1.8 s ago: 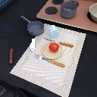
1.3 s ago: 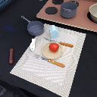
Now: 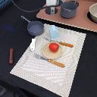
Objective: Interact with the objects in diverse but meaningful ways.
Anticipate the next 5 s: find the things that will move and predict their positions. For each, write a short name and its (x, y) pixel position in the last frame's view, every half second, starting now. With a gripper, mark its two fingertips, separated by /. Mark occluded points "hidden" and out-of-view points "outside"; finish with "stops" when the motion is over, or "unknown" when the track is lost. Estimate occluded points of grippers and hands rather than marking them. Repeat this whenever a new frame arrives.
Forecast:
light blue milk carton: (54, 32) (54, 32) (54, 32) (54, 32) (54, 32) (54, 32) (54, 32) (58, 30) (56, 32) (47, 41) (38, 53)
gripper: (55, 9)/(56, 7) (55, 16)/(56, 13) (55, 19)/(55, 16) (55, 24)/(56, 21) (55, 28)/(55, 25) (54, 31)/(54, 28) (55, 31)/(55, 28) (60, 30)/(60, 27) (57, 30)/(58, 26) (46, 40)/(48, 36) (36, 54)/(38, 49)

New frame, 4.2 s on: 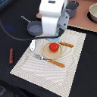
light blue milk carton: (53, 33) (43, 46) (35, 57) (34, 63) (34, 65) stops
gripper: (54, 33)/(55, 29) (42, 46)/(44, 42) (33, 58)/(36, 53) (33, 62)/(35, 57) (33, 66)/(35, 61) (29, 67)/(31, 62) (31, 56)/(33, 51) (39, 45)/(39, 41) (35, 45)/(38, 41) (30, 44)/(34, 40) (26, 40)/(31, 37)

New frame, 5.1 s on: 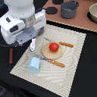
white and blue toy fish: (33, 45) (33, 45) (33, 45) (33, 45) (33, 45) (33, 45) (33, 45) (33, 45) (33, 45) (38, 35) (45, 26)
gripper: (26, 40)/(31, 37) (30, 40)/(34, 38) (30, 41)/(35, 39) (31, 43)/(35, 42) (30, 44)/(34, 43) (29, 43)/(34, 42) (30, 43)/(34, 43) (30, 44)/(35, 44) (31, 45)/(35, 44) (35, 39)/(39, 38) (44, 22)/(48, 21)

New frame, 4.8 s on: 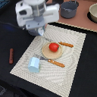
white and blue toy fish: (41, 29) (52, 20) (61, 16) (65, 22) (63, 29) (60, 34) (59, 35) (59, 35) (59, 35) (59, 35) hidden
gripper: (39, 28)/(44, 27) (50, 17)/(55, 16) (59, 17)/(64, 15) (63, 22)/(68, 21) (60, 30)/(64, 29) (57, 34)/(61, 33) (63, 29)/(67, 28) (64, 25)/(68, 24) (59, 32)/(64, 30) (59, 34)/(62, 31) (56, 39)/(59, 36)

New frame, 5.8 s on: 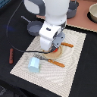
red tomato: (54, 47) (53, 47) (53, 47) hidden hidden (60, 28) (56, 23) (49, 19) (43, 17) (38, 18) (34, 19)
gripper: (53, 44)/(55, 41) (52, 47)/(54, 44) (52, 47)/(54, 44) (52, 47)/(54, 44) (58, 44)/(60, 40) (61, 30)/(63, 27) (53, 23)/(55, 20) (46, 18)/(48, 15) (39, 17)/(41, 14) (35, 18)/(36, 15) (31, 20)/(32, 17)

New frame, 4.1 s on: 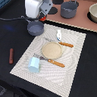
red tomato: (41, 17) (37, 18) (34, 19) (35, 18) (37, 19) (37, 21) (37, 23) (37, 25) (37, 27) (38, 27) (39, 27)
gripper: (38, 17)/(40, 14) (34, 19)/(35, 16) (31, 20)/(32, 17) (33, 20)/(34, 17) (35, 20)/(36, 18) (36, 23)/(36, 20) (36, 23)/(37, 20) (36, 18)/(37, 15) (34, 20)/(35, 17) (27, 30)/(28, 27) (20, 40)/(22, 37)

